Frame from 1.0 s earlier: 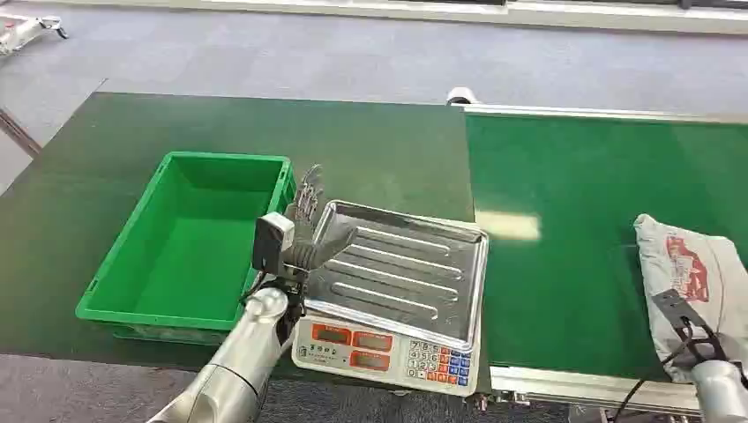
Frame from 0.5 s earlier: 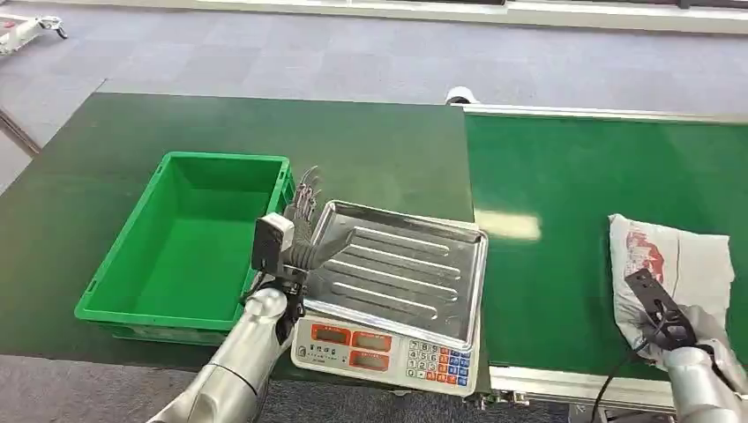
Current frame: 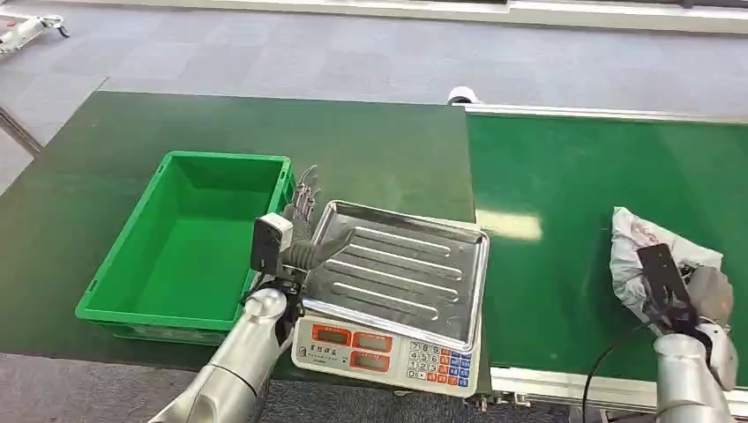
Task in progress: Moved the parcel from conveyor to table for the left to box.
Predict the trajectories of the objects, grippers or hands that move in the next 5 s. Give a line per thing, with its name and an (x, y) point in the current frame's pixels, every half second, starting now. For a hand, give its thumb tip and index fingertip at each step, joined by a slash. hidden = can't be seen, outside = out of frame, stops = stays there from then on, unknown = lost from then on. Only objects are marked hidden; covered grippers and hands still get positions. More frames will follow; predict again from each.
grey plastic parcel with red print: (665, 276) (647, 258) (617, 225) (492, 201) (376, 224) (380, 232) (389, 233) (397, 234) (398, 244) (399, 255) (400, 262)
left robot hand: (353, 229)/(316, 166) (355, 228)/(317, 164) (358, 223)/(318, 161) (358, 220)/(317, 161) (356, 225)/(316, 164) (354, 224)/(311, 162) (353, 217)/(307, 159) (352, 210)/(304, 155) stops
right robot hand: (654, 284)/(690, 272) (661, 253)/(696, 247) (630, 206)/(662, 201) (492, 194)/(513, 179) (359, 247)/(372, 223) (350, 266)/(364, 227) (382, 250)/(399, 185) (414, 234)/(434, 144) (434, 227)/(452, 136) (454, 219)/(470, 128) (511, 203)/(550, 125)

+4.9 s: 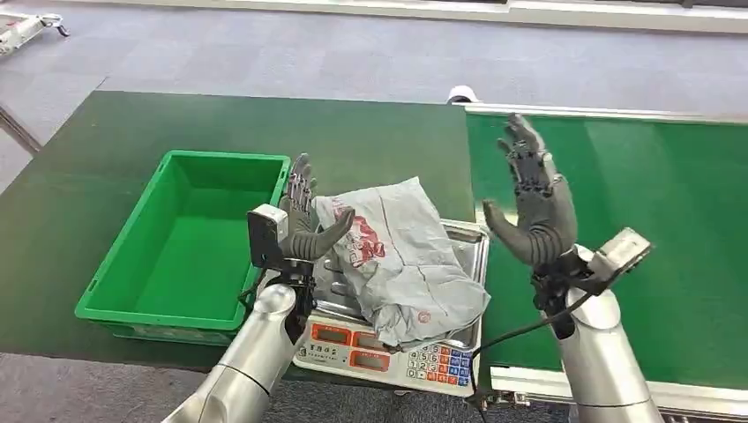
grey plastic parcel with red print: (400, 262) (400, 262) (400, 262) (400, 262) (394, 258) (383, 276) (372, 293) (318, 267) (265, 241) (233, 224) (237, 224)
left robot hand: (352, 210)/(305, 153) (349, 208)/(302, 151) (349, 207)/(304, 150) (401, 261)/(382, 168) (392, 284)/(396, 210) (374, 278)/(370, 226) (356, 271)/(344, 241) (305, 250)/(288, 225) (254, 228)/(232, 210) (222, 210)/(186, 188) (236, 200)/(157, 142)
right robot hand: (486, 203)/(514, 115) (610, 202)/(693, 167) (587, 248)/(642, 222) (572, 261)/(622, 231) (568, 269)/(615, 238) (566, 271)/(612, 239) (565, 273)/(609, 240) stops

